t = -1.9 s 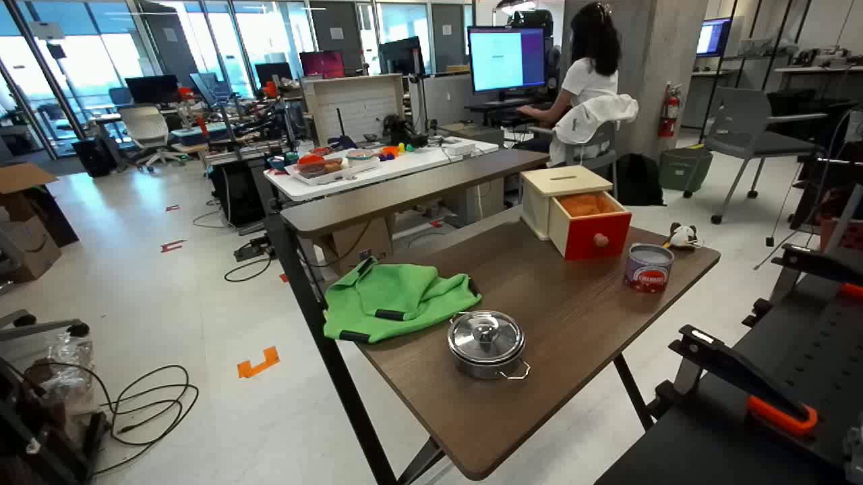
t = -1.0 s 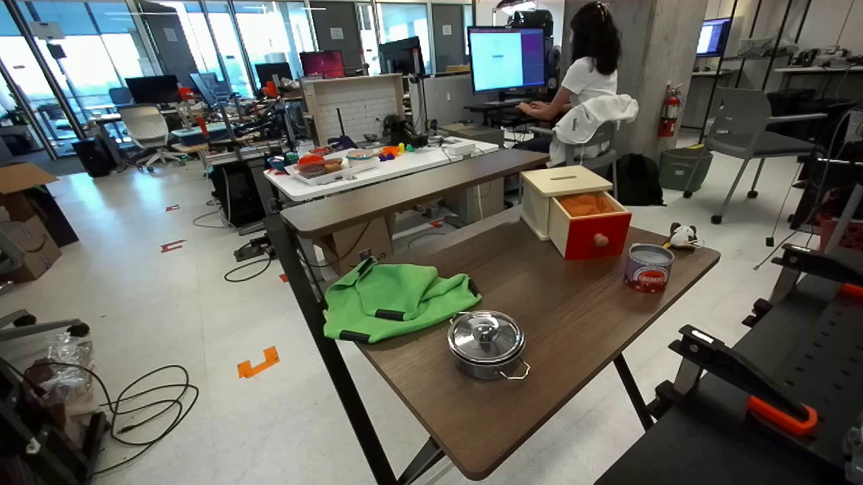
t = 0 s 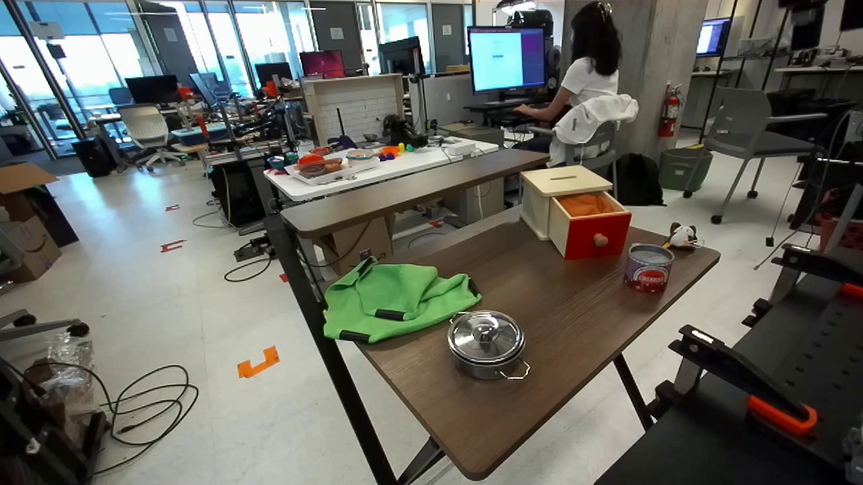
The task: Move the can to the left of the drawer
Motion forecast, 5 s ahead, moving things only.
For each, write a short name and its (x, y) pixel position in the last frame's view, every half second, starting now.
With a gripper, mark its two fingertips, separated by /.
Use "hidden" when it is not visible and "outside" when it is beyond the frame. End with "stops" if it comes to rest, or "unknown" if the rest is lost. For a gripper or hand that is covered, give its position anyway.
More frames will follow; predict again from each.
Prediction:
gripper: (852, 30)/(807, 50) (781, 134)/(741, 154) (727, 202)/(688, 221) (716, 210)/(677, 228) (720, 219)/(682, 238) (697, 230)/(661, 248) (685, 243)/(649, 261) (680, 243)/(645, 261) stops

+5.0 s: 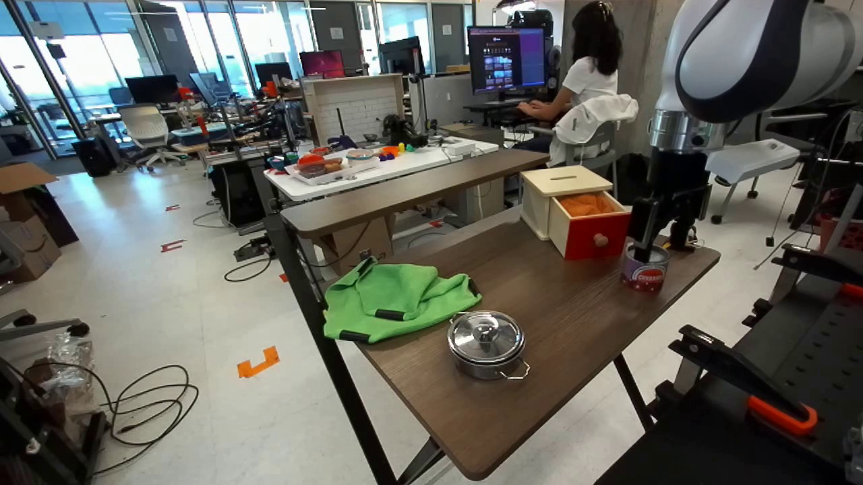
purple and red can: (643, 267) (643, 267) (643, 267) (636, 261) (629, 254) (613, 225) (561, 192) (500, 181) (492, 205) (490, 233) (489, 239)
gripper: (676, 246)/(644, 261) (672, 245)/(640, 260) (665, 245)/(633, 260) (663, 255)/(632, 270) (651, 257)/(627, 269) (631, 224)/(604, 233) (583, 184)/(550, 188) (519, 178)/(482, 179) (510, 203)/(476, 206) (508, 229)/(476, 235) (511, 239)/(474, 246)

